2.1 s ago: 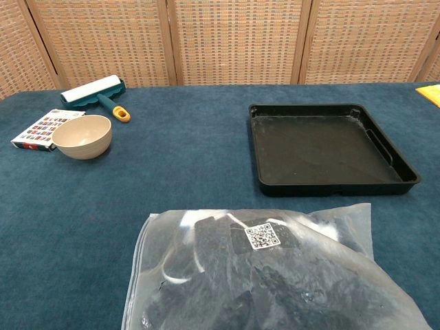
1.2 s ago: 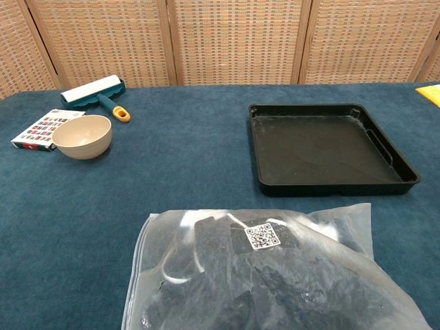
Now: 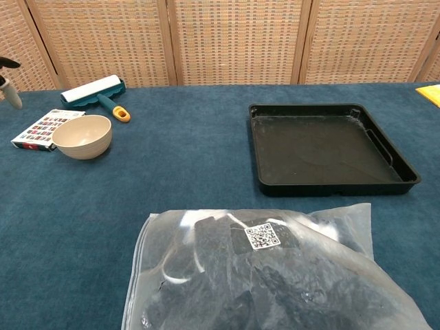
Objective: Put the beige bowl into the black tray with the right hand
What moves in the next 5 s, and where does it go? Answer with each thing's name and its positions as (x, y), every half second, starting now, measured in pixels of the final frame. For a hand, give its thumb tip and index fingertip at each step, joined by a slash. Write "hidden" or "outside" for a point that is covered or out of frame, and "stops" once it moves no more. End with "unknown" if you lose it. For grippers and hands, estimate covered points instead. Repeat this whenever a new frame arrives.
beige bowl: (82, 137) (82, 137) (82, 137) (84, 136) (93, 131) (110, 122) (163, 123) (195, 134) (198, 142) (195, 144) (195, 144)
left robot hand: (0, 140)/(19, 107) (27, 151)/(45, 124) (49, 154)/(61, 136) (70, 155)/(76, 144) (79, 151)/(80, 143) (96, 143)/(98, 135) (148, 145)/(150, 138) (179, 156)/(182, 146) (176, 160)/(193, 132) (140, 143)/(165, 90) (23, 88)/(33, 31)

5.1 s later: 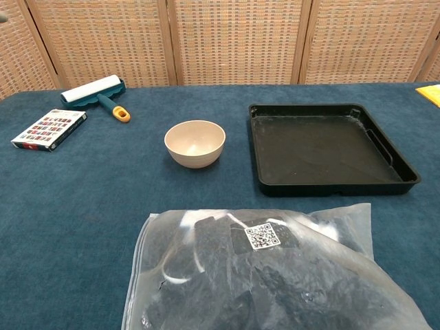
beige bowl: (195, 144) (195, 144) (195, 144) (195, 144) (195, 144) (195, 144) (195, 144) (195, 144) (195, 144) (195, 144) (212, 138)
right robot hand: outside outside (382, 122)/(350, 71) (278, 144)/(253, 102) (238, 166)/(218, 133) (220, 168)/(202, 138) (210, 171)/(196, 144) (206, 171)/(197, 150) (202, 168)/(201, 154) (207, 165)/(208, 154) (209, 161)/(211, 150)

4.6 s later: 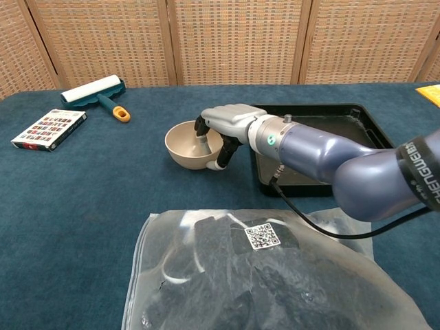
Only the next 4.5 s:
beige bowl: (195, 144) (217, 136) (218, 130) (229, 112) (278, 102) (309, 114) (323, 130) (325, 133) stops
right robot hand: (208, 165)/(208, 154) (209, 159)/(212, 148) (212, 153)/(216, 142) (228, 133)/(231, 122) (277, 124)/(281, 112) (313, 136)/(316, 124) (328, 149)/(332, 138) (338, 160)/(317, 126) (353, 140)/(320, 87) outside

